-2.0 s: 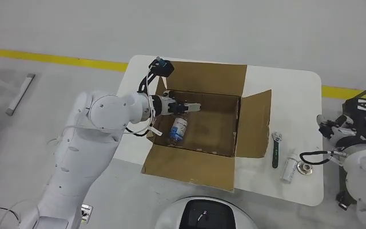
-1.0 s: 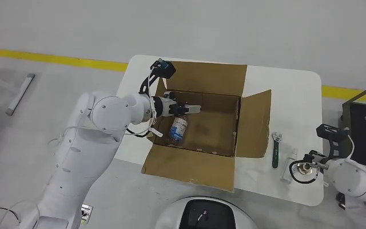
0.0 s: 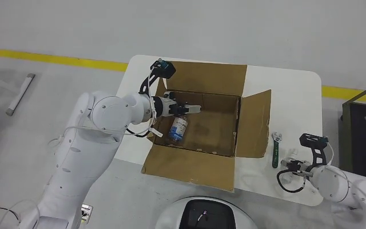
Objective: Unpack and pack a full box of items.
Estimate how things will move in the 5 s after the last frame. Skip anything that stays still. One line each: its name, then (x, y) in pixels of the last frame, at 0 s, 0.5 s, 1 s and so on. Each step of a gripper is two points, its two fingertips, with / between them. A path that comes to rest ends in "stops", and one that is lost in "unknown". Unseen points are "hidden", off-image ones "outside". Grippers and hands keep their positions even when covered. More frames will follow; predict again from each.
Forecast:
white spray bottle: (290, 167) (290, 167) (289, 167) (286, 150) (282, 132) (270, 122) (243, 124) (211, 125) (195, 127) (197, 132) (203, 136)
robot's left gripper: (172, 100)/(202, 110) (172, 100)/(202, 110) (172, 100)/(202, 110) (172, 100)/(202, 110) (170, 96)/(200, 106) (129, 79)/(164, 84) stops
robot's right gripper: (279, 162)/(315, 172) (277, 165)/(305, 173) (277, 166)/(296, 171) (281, 165)/(292, 168) (287, 129)/(293, 134) (253, 128)/(256, 131) (243, 131)/(247, 133) (197, 127)/(206, 129) (189, 128)/(198, 130) (177, 123)/(204, 130) (208, 92)/(231, 101)

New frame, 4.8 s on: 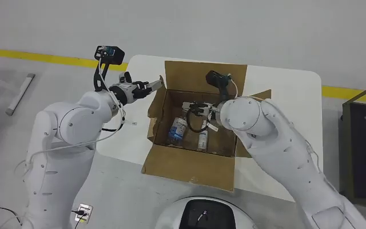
green-handled adjustable wrench: hidden (276, 149) (276, 149) (276, 149) (276, 149) (276, 149) (276, 149) (276, 149) (276, 149) (274, 146) (265, 127)
robot's right gripper: (181, 105)/(211, 115) (274, 96)/(278, 97) (308, 143)/(309, 143) (274, 150)/(293, 152) (264, 151)/(290, 154) (268, 150)/(286, 152) (269, 152)/(286, 154) (269, 152)/(285, 154) (268, 154)/(283, 157) (275, 154)/(277, 154) (277, 138)/(278, 138)

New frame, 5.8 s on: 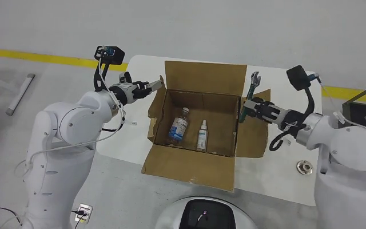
white spray bottle: (202, 136) (201, 137) (199, 137) (195, 137) stops
green-handled adjustable wrench: (249, 97) (231, 113) (213, 129) (203, 135) stops
robot's right gripper: (244, 104)/(245, 104) (204, 130)/(205, 130) (209, 135)/(210, 135) (197, 136)/(198, 136) (189, 129)/(207, 131) (246, 95)/(246, 96) (319, 130)/(320, 130) (313, 167)/(337, 174) (300, 165)/(326, 170) (300, 168)/(321, 172) (299, 168)/(318, 171)

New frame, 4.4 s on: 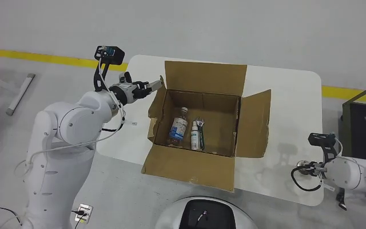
round metal flange: (305, 168) (305, 168) (305, 168) (309, 140) (284, 110) (256, 105) (238, 117) (219, 129) (212, 135) stops
robot's right gripper: (301, 168)/(322, 172) (300, 168)/(319, 171) (299, 168)/(315, 171) (303, 159)/(310, 160) (296, 101)/(301, 103) (217, 116)/(223, 116) (206, 133)/(211, 133) (208, 137)/(217, 137) (196, 110)/(215, 113) (273, 72)/(274, 80) (298, 117)/(298, 117)

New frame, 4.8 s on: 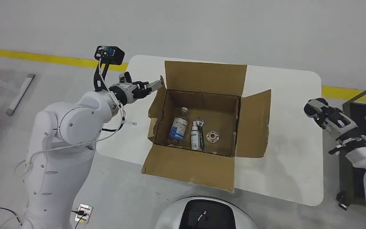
cardboard box: (200, 124) (200, 124) (198, 124) (197, 124) (197, 124) (197, 124) (197, 124) (197, 124) (197, 129) (196, 133) (195, 137)
robot's left gripper: (128, 80)/(163, 84) (128, 80)/(163, 84) (125, 82)/(160, 87) (127, 93)/(142, 101) (152, 109)/(152, 109) (176, 114)/(177, 114) (174, 112)/(175, 112) (171, 111)/(171, 111) (170, 110)/(170, 110) (156, 105)/(166, 111) (115, 102)/(147, 116)
robot's right gripper: (307, 100)/(307, 100) (261, 122)/(261, 122) (223, 127)/(223, 127) (221, 128)/(222, 128) (244, 110)/(245, 110) (271, 119)/(272, 119) (279, 100)/(279, 100) (256, 74)/(256, 74) (241, 71)/(242, 71) (238, 82)/(238, 82) (234, 94)/(234, 94)

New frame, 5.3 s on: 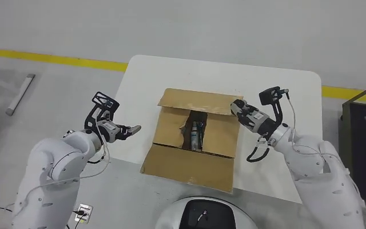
cardboard box: (195, 137) (195, 137) (195, 137) (195, 137) (195, 137) (198, 130) (200, 124) (200, 124) (200, 124) (202, 124) (209, 125)
robot's left gripper: (111, 112)/(142, 129) (109, 114)/(140, 130) (114, 121)/(140, 147) (114, 137)/(133, 169) (127, 135)/(145, 167) (136, 121)/(158, 151) (138, 109)/(163, 133) (134, 105)/(159, 129) (113, 113)/(139, 135) (134, 112)/(158, 134) (149, 106)/(172, 129)
robot's right gripper: (229, 105)/(230, 105) (226, 111)/(226, 111) (226, 108)/(226, 108) (225, 111)/(225, 111) (225, 113)/(225, 113) (226, 110)/(226, 110) (235, 103)/(235, 103) (216, 113)/(216, 113) (216, 112)/(216, 112) (221, 111)/(221, 111) (233, 111)/(233, 111)

